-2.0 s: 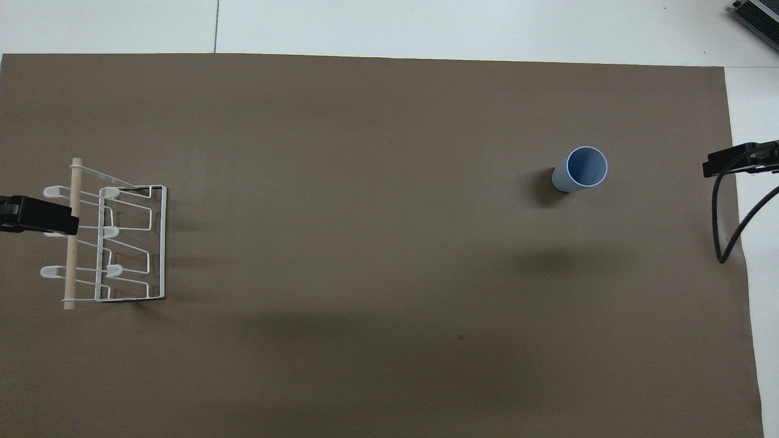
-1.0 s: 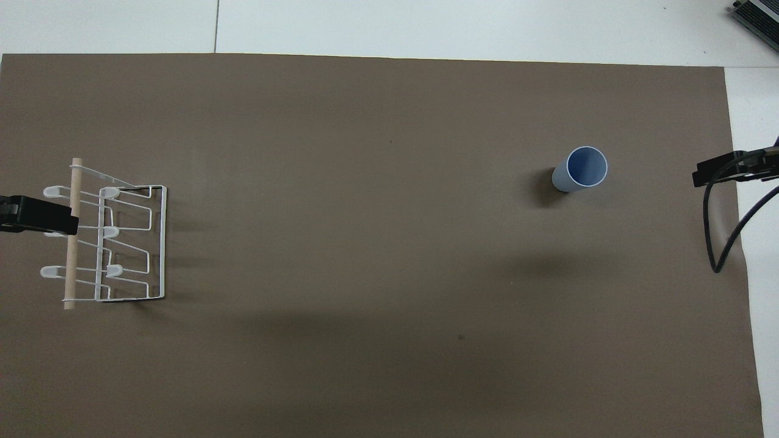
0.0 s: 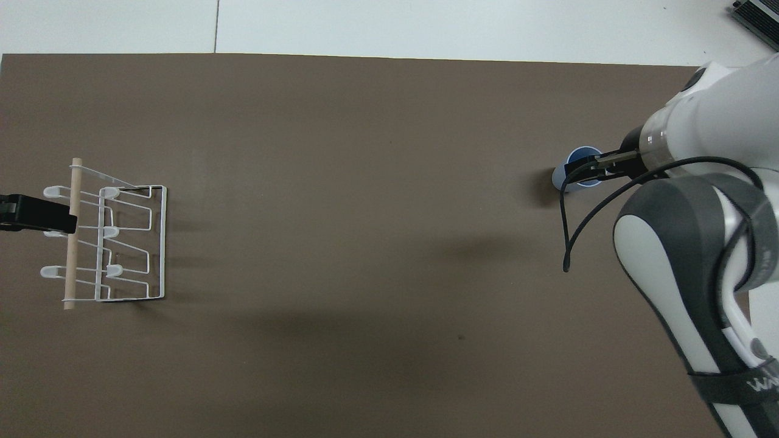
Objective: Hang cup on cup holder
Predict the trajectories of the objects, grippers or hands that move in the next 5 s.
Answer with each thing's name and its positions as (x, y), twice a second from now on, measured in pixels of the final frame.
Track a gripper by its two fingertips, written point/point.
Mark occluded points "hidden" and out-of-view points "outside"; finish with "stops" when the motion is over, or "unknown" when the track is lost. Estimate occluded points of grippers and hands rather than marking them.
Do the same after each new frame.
blue plastic cup: (581, 169) (581, 169) (581, 169) (581, 169) (581, 169) (581, 172) (581, 178) (605, 179) (669, 191) (634, 197) (556, 210)
robot's left gripper: (68, 225)/outside (71, 216)/outside (71, 208)/outside (72, 201)/outside (71, 197)/outside (71, 198)/outside (74, 199)/(1, 197) (75, 199)/(2, 197) (75, 199)/(3, 198) (75, 200)/(3, 198) (90, 201)/(19, 196)
robot's right gripper: (630, 167)/(573, 176) (595, 169)/(546, 176) (581, 170)/(536, 176) (589, 174)/(544, 179) (586, 181)/(542, 186) (572, 183)/(551, 185) (565, 183)/(562, 184) (586, 182)/(583, 182) (651, 197)/(647, 197) (617, 201)/(613, 202) (547, 206)/(544, 205)

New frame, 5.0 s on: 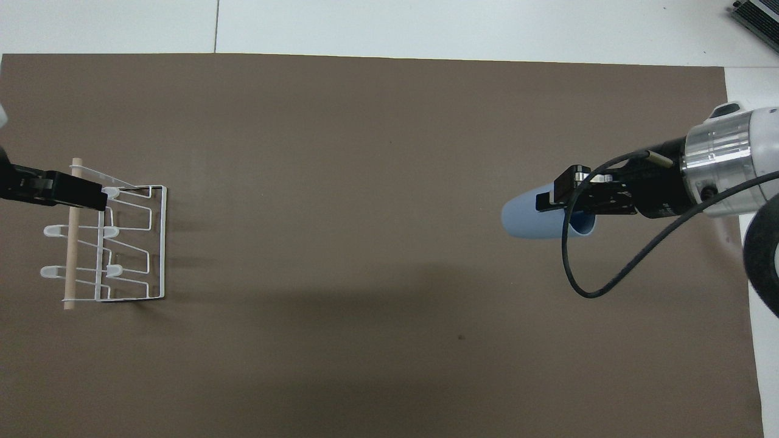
blue plastic cup: (548, 212) (462, 202) (393, 196) (362, 190) (351, 192) (348, 192) (348, 192) (350, 194) (352, 196) (346, 195) (321, 189)
robot's left gripper: (97, 202)/(26, 195) (160, 220)/(100, 193) (236, 246)/(197, 193) (237, 255)/(232, 185) (261, 238)/(255, 169) (295, 226)/(288, 161) (322, 224)/(314, 162) (348, 221)/(341, 165) (348, 220)/(342, 168) (345, 220)/(340, 169) (316, 216)/(313, 166)
robot's right gripper: (541, 205)/(538, 204) (447, 182)/(445, 179) (389, 170)/(387, 167) (369, 160)/(367, 156) (354, 165)/(353, 161) (350, 168)/(349, 164) (350, 168)/(349, 164) (350, 171)/(348, 168) (351, 173)/(350, 169) (353, 172)/(351, 164) (363, 182)/(350, 146)

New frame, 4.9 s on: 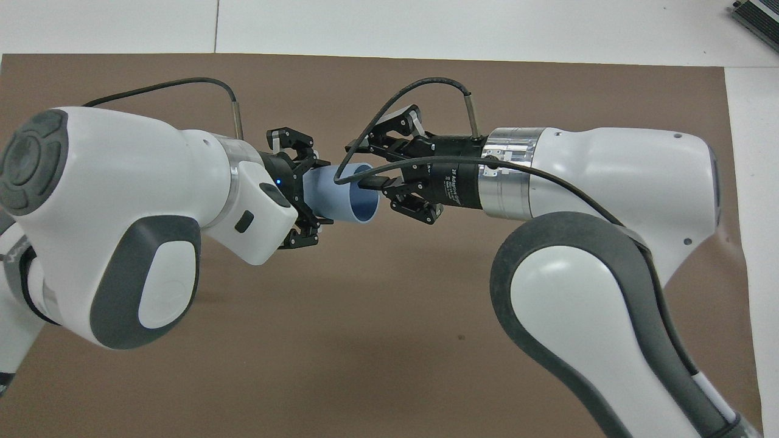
blue plastic cup: (335, 192) (262, 176) (189, 166) (148, 168) hidden (61, 173) (57, 181) hidden (136, 193) stops
robot's left gripper: (326, 217)/(323, 167) (253, 198)/(251, 150) (169, 188)/(169, 139) (101, 191)/(97, 143) (66, 188)/(66, 139) (64, 195)/(66, 148) (51, 209)/(52, 165) (52, 212)/(53, 158) (54, 216)/(43, 160) (30, 249)/outside (85, 263)/(31, 227)
robot's right gripper: (361, 180)/(350, 148) (374, 184)/(355, 132) (396, 170)/(373, 113) (438, 171)/(396, 140) (519, 168)/(462, 169) (613, 176)/(548, 190) (692, 196)/(624, 204) (715, 218)/(649, 221) (720, 238)/(655, 239) stops

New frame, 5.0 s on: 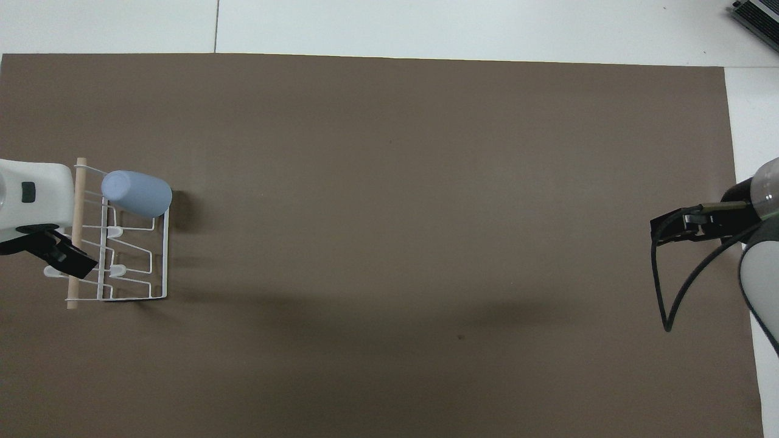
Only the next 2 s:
robot's left gripper: (84, 263)/(30, 227) (87, 254)/(24, 228) (76, 229)/(12, 211) (59, 214)/outside (56, 223)/outside
robot's right gripper: (721, 238)/(656, 239) (714, 238)/(650, 237) (716, 223)/(652, 223) (720, 202)/(657, 201) (719, 202)/(657, 199)

